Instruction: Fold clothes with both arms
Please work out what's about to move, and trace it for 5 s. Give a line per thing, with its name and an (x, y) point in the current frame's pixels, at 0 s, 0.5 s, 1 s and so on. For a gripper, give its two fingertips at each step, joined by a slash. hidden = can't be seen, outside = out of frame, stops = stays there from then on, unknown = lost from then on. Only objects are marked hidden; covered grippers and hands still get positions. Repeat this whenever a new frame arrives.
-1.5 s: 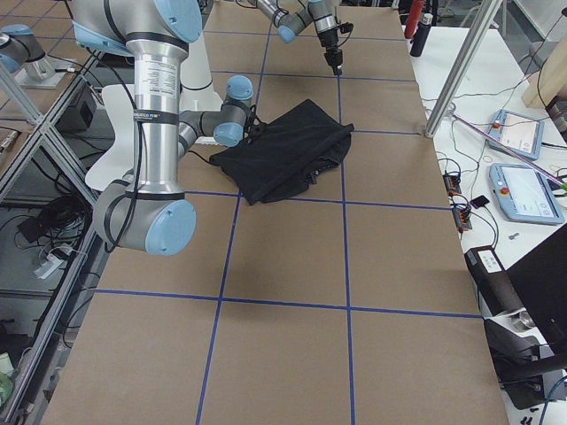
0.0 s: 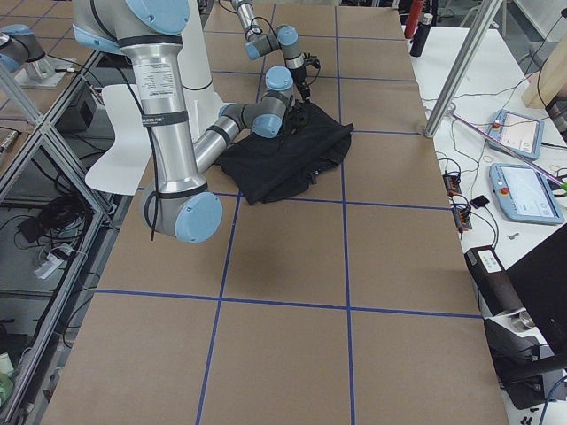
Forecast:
black T-shirt: (285, 152) (289, 151) (292, 149) (296, 147) (312, 142) (329, 137) stops
robot's left gripper: (305, 101)/(308, 104) (303, 102)/(305, 105) (305, 103)/(305, 103) (315, 96)/(315, 96) (343, 89)/(343, 89) (377, 100)/(377, 100) (389, 102)/(389, 102) (385, 90)/(388, 95) (359, 72)/(360, 76) (344, 65)/(345, 69) (342, 67)/(344, 71)
robot's right gripper: (296, 121)/(281, 136) (297, 122)/(281, 137) (297, 123)/(282, 138) (300, 123)/(284, 138) (306, 122)/(289, 138) (310, 123)/(294, 138) (316, 122)/(300, 138) (311, 115)/(296, 130) (292, 117)/(285, 133) (274, 129)/(278, 140) (268, 136)/(272, 142)

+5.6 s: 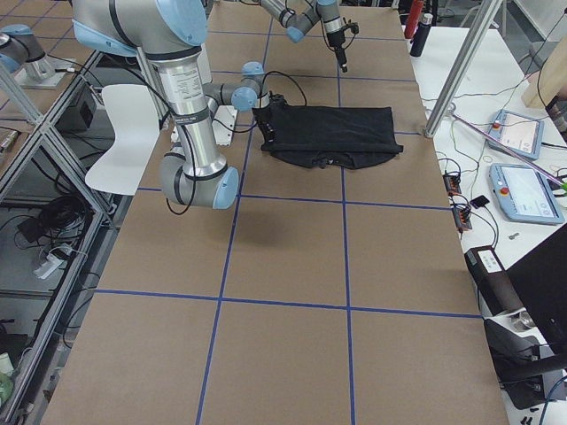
robot's right gripper: (267, 141)/(271, 146) (268, 144)/(271, 147) (271, 146)/(271, 146) (271, 148)/(271, 148) (263, 156)/(263, 156) (265, 151)/(266, 154) (275, 136)/(268, 149) (282, 139)/(269, 151) (285, 148)/(274, 158) (285, 152)/(272, 162) (281, 153)/(268, 163)

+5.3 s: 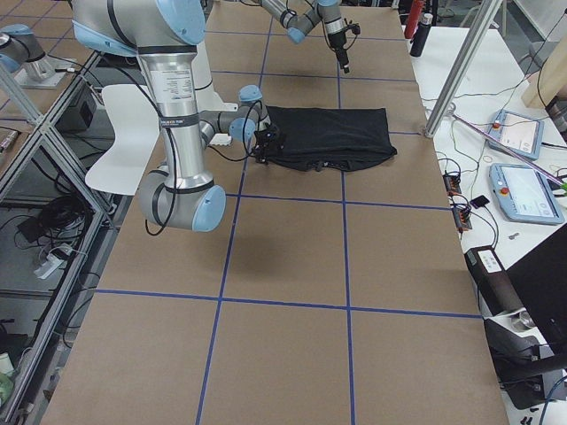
robot's left gripper: (343, 70)/(346, 74) (343, 70)/(346, 73) (343, 70)/(346, 74) (342, 70)/(347, 73) (324, 79)/(330, 79) (290, 88)/(297, 86) (274, 97)/(281, 96) (262, 102)/(268, 103) (262, 107)/(266, 108) stops
robot's right gripper: (280, 154)/(267, 164) (279, 156)/(270, 163) (276, 159)/(275, 159) (276, 153)/(275, 154) stops

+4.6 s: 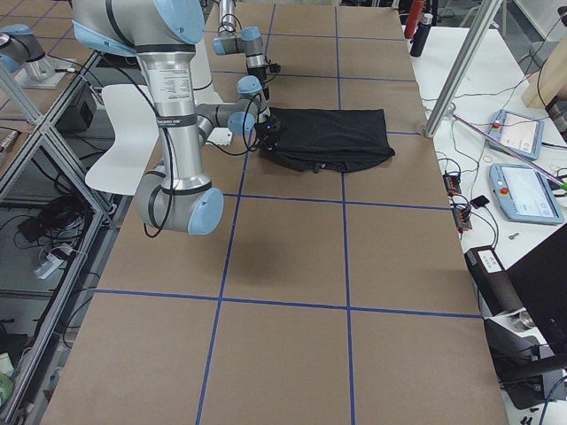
black T-shirt: (325, 139) (325, 139) (324, 138) (327, 138) (331, 137) (335, 138) (338, 139) (341, 139) stops
robot's left gripper: (262, 109)/(266, 110) (263, 110)/(265, 110) (264, 106)/(264, 106) (261, 88)/(261, 88) (280, 71)/(280, 71) (323, 75)/(323, 75) (345, 85)/(345, 85) (366, 91)/(371, 89) (368, 80)/(379, 77) (358, 62)/(362, 62) (354, 49)/(357, 49)
robot's right gripper: (274, 151)/(274, 152) (274, 151)/(274, 152) (274, 150)/(274, 151) (267, 138)/(267, 139) (291, 129)/(290, 130) (333, 128)/(332, 128) (358, 138)/(356, 139) (386, 138)/(379, 145) (391, 124)/(377, 139) (363, 110)/(355, 120) (343, 117)/(343, 117)

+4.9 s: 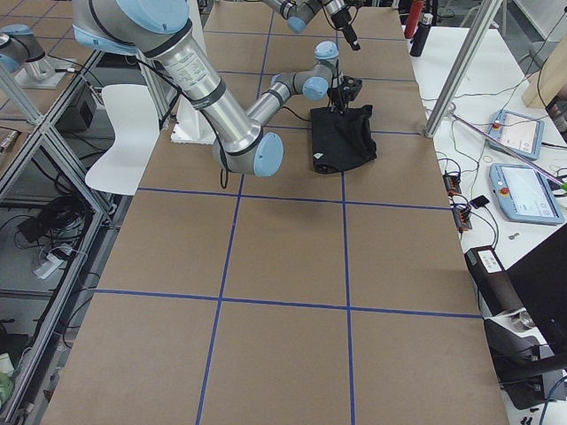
robot's left gripper: (355, 51)/(358, 51) (353, 45)/(355, 45) (352, 43)/(355, 42) (352, 44)/(355, 43) (352, 43)/(355, 42) (352, 42)/(355, 41) (351, 40)/(354, 38) (351, 40)/(354, 39) (352, 39)/(350, 45) (353, 21)/(347, 29) outside/(343, 1)
robot's right gripper: (342, 115)/(342, 115) (353, 124)/(353, 124) (374, 134)/(374, 134) (387, 125)/(387, 125) (368, 131)/(368, 131) (357, 147)/(357, 147) (379, 164)/(379, 164) (399, 175)/(399, 175) (401, 194)/(401, 197) (377, 222)/(380, 242) (348, 245)/(357, 275)

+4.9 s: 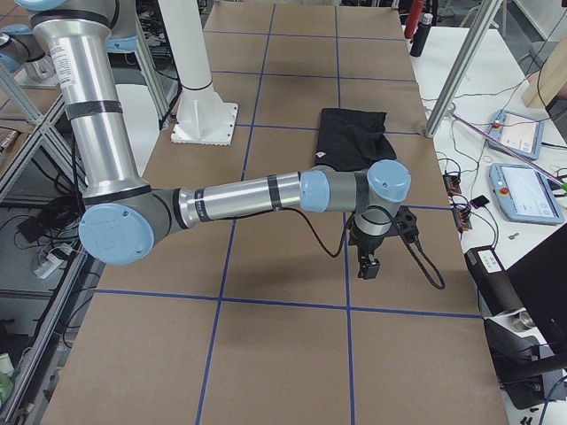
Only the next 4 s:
robot's left gripper: outside/(345, 6) outside outside outside outside outside stops
robot's right gripper: (352, 245)/(362, 275) (322, 239)/(330, 269) (316, 238)/(323, 268) (309, 242)/(316, 272) (304, 245)/(310, 274) (302, 247)/(307, 277) (300, 254)/(306, 284) (302, 257)/(310, 287) (309, 262)/(315, 292)

